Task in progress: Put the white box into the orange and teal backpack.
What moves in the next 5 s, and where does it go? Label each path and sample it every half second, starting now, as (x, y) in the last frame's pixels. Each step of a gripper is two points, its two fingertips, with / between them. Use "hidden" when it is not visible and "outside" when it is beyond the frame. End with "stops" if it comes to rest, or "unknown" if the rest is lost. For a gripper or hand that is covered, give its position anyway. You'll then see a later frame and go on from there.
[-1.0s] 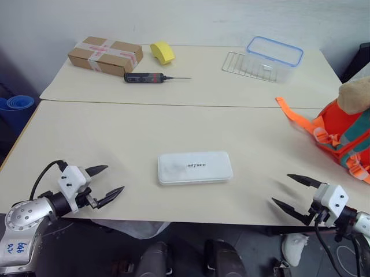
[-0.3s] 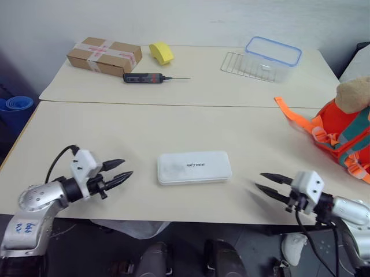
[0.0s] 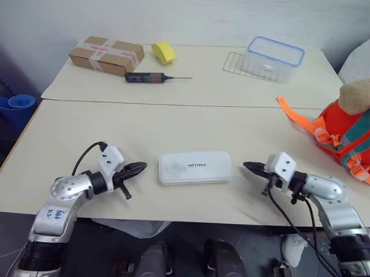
white box: (195, 168) (196, 171) (196, 171) (199, 171) (196, 170) (193, 167) (202, 175) (193, 161) (173, 137) (152, 113) hidden
orange and teal backpack: (354, 136) (354, 136) (354, 136) (357, 138) (357, 138) (356, 137) (351, 135) (331, 136) (298, 139) (265, 143) (258, 141)
brown plush bear zipper charm: (358, 95) (358, 95) (358, 95) (362, 99) (362, 99) (360, 98) (353, 93) (326, 103) (283, 122) (239, 140) (230, 142)
left gripper: (147, 164)/(147, 166) (158, 168)/(158, 171) (154, 170)/(152, 171) (171, 160)/(162, 170) (189, 159)/(180, 168) (183, 164)/(178, 168) (187, 178)/(183, 177) (177, 167)/(174, 165) (157, 146)/(154, 144) (137, 124)/(134, 123) (154, 123)/(152, 117)
right gripper: (243, 163)/(243, 164) (234, 177)/(234, 180) (246, 173)/(246, 175) (236, 167)/(236, 169) (232, 167)/(232, 170) (244, 168)/(242, 173) (332, 171)/(335, 181) (327, 157)/(332, 164) (290, 165)/(297, 165) (253, 172)/(261, 167) (243, 170)/(252, 163)

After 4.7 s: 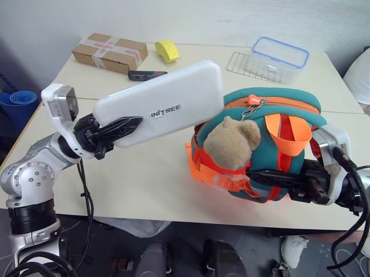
orange and teal backpack: (258, 143) (257, 140) (257, 137) stops
brown plush bear zipper charm: (231, 143) (230, 141) (229, 140) (231, 132) (229, 132) (228, 131) (230, 132) (243, 138) (241, 131) (205, 139) (182, 147)
left gripper: (143, 118)/(139, 117) (162, 126)/(160, 117) (182, 134)/(182, 117) (193, 141)/(195, 117) (190, 127)/(192, 110) (188, 113)/(189, 103) (194, 110)/(194, 101) (228, 154)/(229, 117) (226, 136)/(223, 119) (194, 141)/(190, 131) (173, 150)/(170, 142)
right gripper: (245, 172)/(254, 165) (242, 168)/(251, 162) (239, 164)/(248, 158) (238, 158)/(247, 153) (237, 158)/(247, 153) (237, 158)/(246, 153) (236, 158)/(246, 153) (236, 157)/(246, 152) (236, 157)/(246, 151) (236, 155)/(246, 150) (236, 153)/(246, 149)

